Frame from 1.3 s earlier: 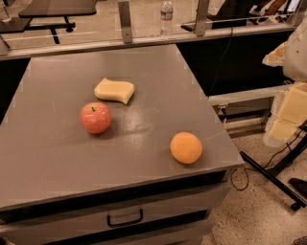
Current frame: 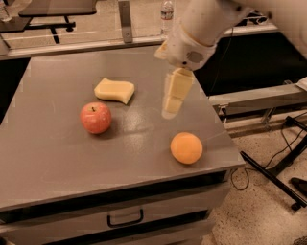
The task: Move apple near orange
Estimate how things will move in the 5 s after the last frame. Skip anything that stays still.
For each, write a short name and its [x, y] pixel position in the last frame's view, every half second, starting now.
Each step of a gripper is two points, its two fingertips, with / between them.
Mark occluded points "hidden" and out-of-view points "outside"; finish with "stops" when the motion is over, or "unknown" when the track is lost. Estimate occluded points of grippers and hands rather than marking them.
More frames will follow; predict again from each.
red apple: [96, 118] [96, 118] [96, 118] [95, 118] [94, 120] [104, 111] [127, 98] [156, 90] [183, 89] [196, 97] [201, 106]
robot gripper: [168, 116]/[156, 55] [139, 118]/[126, 60] [117, 128]/[104, 72] [105, 136]/[92, 89] [94, 133]/[85, 108] [104, 124]/[94, 97] [126, 111]/[118, 86] [155, 102]/[148, 79] [182, 101]/[175, 78] [194, 108]/[189, 85] [200, 117]/[193, 92]

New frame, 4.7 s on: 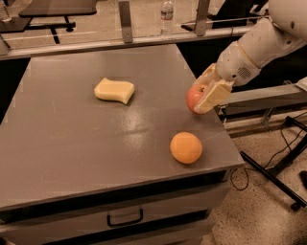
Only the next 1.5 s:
red apple: [201, 100] [199, 107] [197, 110] [197, 112]
robot gripper: [199, 111]/[193, 87] [198, 118]/[192, 92] [203, 125]/[189, 89] [209, 131]/[189, 85]

